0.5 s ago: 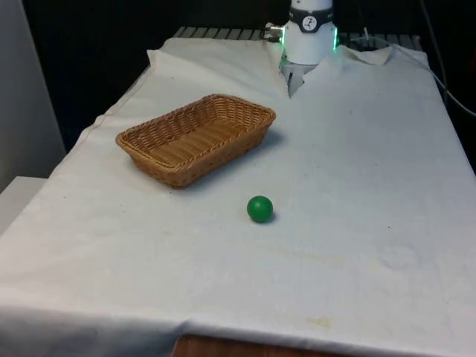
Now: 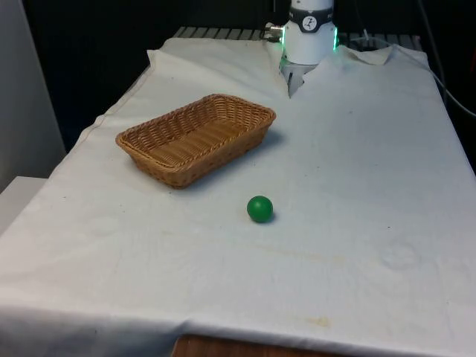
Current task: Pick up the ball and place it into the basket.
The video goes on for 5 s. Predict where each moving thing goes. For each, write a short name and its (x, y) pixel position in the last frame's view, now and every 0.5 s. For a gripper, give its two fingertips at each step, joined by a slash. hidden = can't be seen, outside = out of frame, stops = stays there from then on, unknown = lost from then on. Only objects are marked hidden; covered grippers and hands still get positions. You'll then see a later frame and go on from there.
green ball: (260, 209) (260, 209) (260, 209) (260, 209) (260, 209) (260, 209) (260, 209) (257, 208) (252, 193) (247, 162) (235, 127)
black robot gripper: outside outside outside (242, 123)/(303, 122) (241, 155)/(300, 153) (240, 187)/(297, 185) (236, 210)/(290, 207) (235, 220)/(275, 218) (241, 210)/(264, 208) (237, 180)/(260, 178) (224, 145)/(247, 143)

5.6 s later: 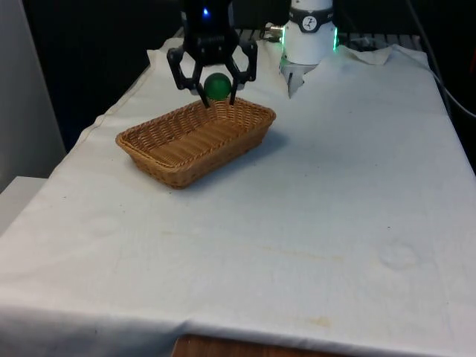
green ball: (217, 87) (208, 86) (213, 103) (205, 105) (203, 116) (200, 127) (188, 134) (183, 132) stops
black robot gripper: (207, 107)/(231, 104) (199, 106)/(222, 103) (205, 120)/(226, 118) (198, 121)/(216, 119) (194, 129)/(215, 127) (188, 130)/(219, 127) (180, 123)/(224, 118) (186, 104)/(232, 99) (199, 97)/(247, 93) (216, 98)/(265, 94) (232, 99)/(283, 96)

